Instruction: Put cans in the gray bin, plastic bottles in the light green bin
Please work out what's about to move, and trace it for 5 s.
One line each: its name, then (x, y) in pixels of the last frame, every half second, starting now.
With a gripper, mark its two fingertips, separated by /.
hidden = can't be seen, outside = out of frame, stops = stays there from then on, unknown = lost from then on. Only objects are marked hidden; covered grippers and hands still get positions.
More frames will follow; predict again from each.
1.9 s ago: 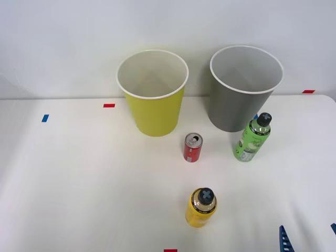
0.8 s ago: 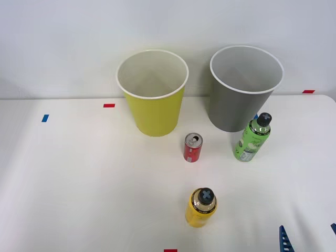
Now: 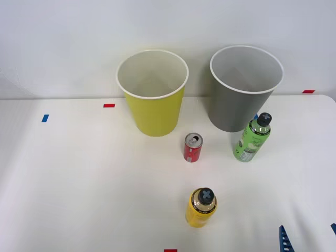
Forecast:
green plastic bottle with black cap: (253, 139) (253, 139) (253, 139) (253, 139) (253, 139) (253, 139) (253, 139) (253, 138) (256, 137) (256, 150) (263, 134)
robot's right gripper: (284, 229)/(332, 227) (281, 231)/(327, 230) (269, 210)/(312, 209) (258, 188)/(298, 187) (251, 159)/(287, 159) (245, 140)/(278, 140) (242, 127)/(276, 127) (240, 124)/(274, 124) (251, 125)/(261, 124) (251, 138)/(258, 138) (258, 122)/(265, 121)

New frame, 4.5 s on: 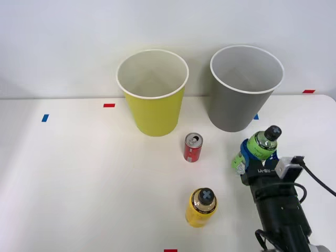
green plastic bottle with black cap: (256, 151) (264, 132) (254, 85) (215, 52) (172, 30) (150, 29) (146, 32) (142, 77) (158, 103) (159, 96) (160, 95)
robot's right gripper: (251, 138)/(258, 138) (258, 120)/(265, 119) (251, 72)/(259, 72) (203, 38)/(210, 38) (164, 11)/(171, 11) (138, 15)/(145, 14) (133, 21)/(146, 18) (124, 23)/(158, 14) (138, 14)/(173, 4) (200, 21)/(236, 13) (274, 70)/(309, 67)

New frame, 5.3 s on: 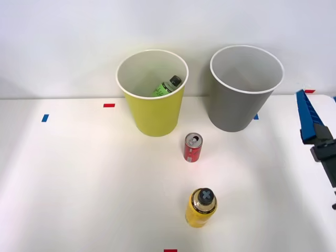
robot's right gripper: (304, 94)/outside (324, 125)/outside (325, 146)/outside (315, 160)/outside (302, 171)/outside (276, 176)/(312, 183) (263, 185)/(298, 191) (251, 198)/(285, 199) (256, 208)/(292, 205) stops

